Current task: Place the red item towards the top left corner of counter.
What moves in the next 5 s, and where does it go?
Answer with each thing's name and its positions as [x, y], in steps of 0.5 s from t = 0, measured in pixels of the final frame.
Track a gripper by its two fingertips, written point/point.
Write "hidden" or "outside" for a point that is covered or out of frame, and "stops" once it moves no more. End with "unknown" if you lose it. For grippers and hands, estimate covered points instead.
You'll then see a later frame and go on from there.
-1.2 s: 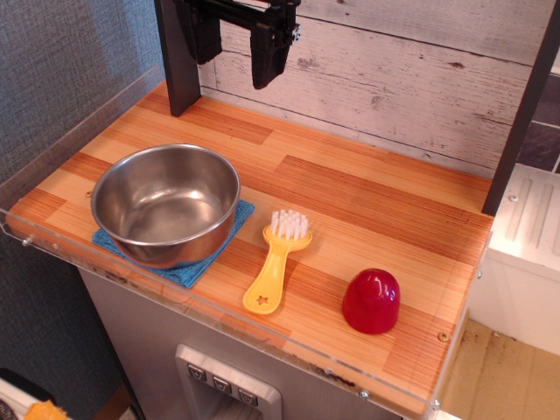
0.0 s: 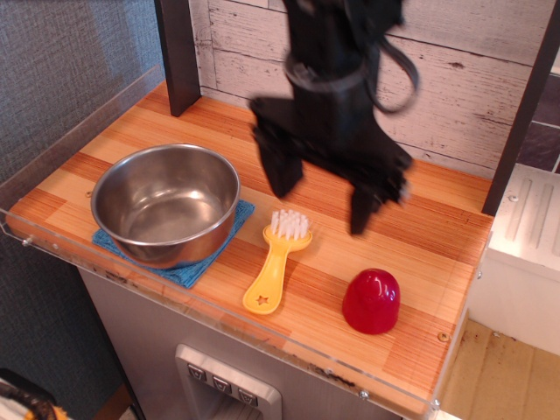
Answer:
red plastic dome: [371, 302] [369, 301] [367, 299] [365, 281] [363, 194] [281, 60] [227, 67] [191, 107] [174, 132] [178, 132] [182, 132]
black robot gripper: [283, 194]/[357, 232] [301, 229]/[371, 263] [320, 264]/[385, 295] [335, 275]/[395, 302] [334, 189]/[390, 213] [258, 61]/[303, 81] [207, 67]/[246, 85] [171, 109]/[211, 123] [153, 134]/[194, 147] [166, 93]/[211, 104] [178, 52]/[229, 61]

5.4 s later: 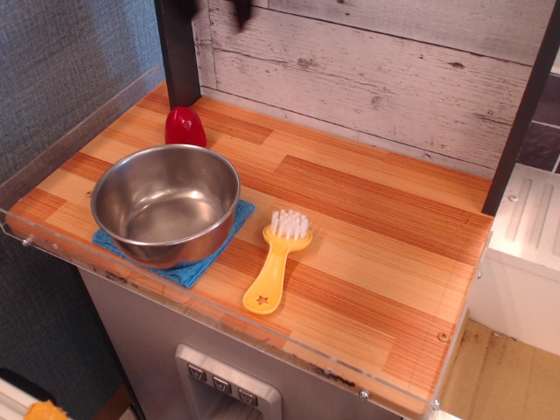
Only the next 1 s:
black robot gripper: [188, 19]/[242, 27] [204, 42]/[259, 52] [219, 65]/[276, 77]

